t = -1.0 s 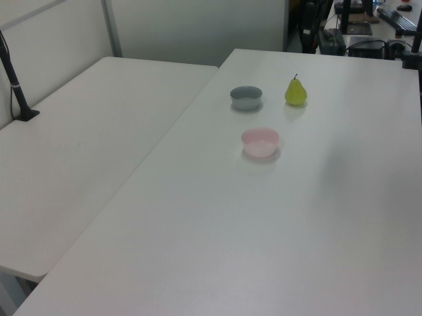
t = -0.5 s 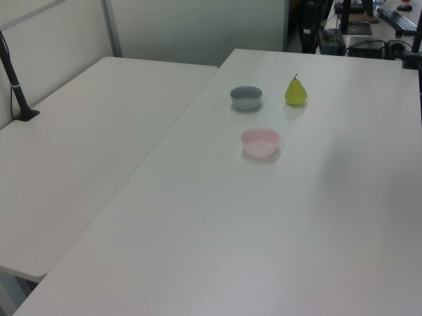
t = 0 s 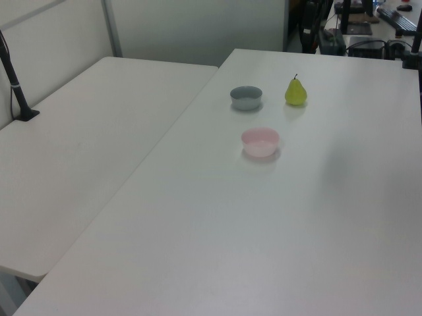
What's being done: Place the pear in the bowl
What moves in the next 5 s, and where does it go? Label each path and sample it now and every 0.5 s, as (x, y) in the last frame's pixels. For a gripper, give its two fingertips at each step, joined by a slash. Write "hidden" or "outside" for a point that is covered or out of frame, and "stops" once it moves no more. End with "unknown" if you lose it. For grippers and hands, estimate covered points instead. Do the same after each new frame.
green pear: (296, 93) (296, 93) (296, 93) (296, 93) (296, 93) (296, 93) (296, 93) (296, 92) (296, 91) (298, 85) (304, 70)
robot gripper: (307, 34)/(308, 29) (313, 34)/(314, 28) (314, 40)/(316, 33) (305, 64)/(307, 56) (303, 75)/(305, 66) (298, 83)/(301, 74) (295, 89)/(298, 80) (295, 91)/(297, 85) (294, 89)/(297, 84) (297, 83)/(299, 78) (303, 67)/(305, 62)

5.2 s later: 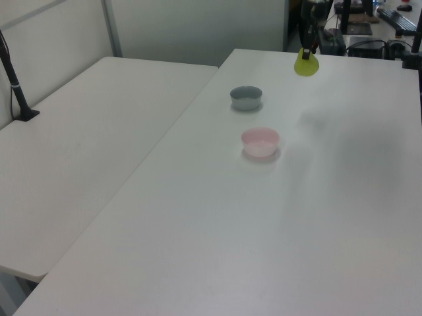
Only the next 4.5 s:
green pear: (307, 63) (301, 56) (284, 73) (267, 107) (261, 127) (258, 135) stops
robot gripper: (305, 59)/(307, 55) (299, 52)/(301, 47) (282, 68)/(284, 63) (264, 104)/(267, 98) (258, 123)/(261, 117) (255, 133)/(259, 126) (256, 130)/(261, 119) (270, 98)/(274, 87) (304, 48)/(306, 39) (320, 28)/(322, 20)

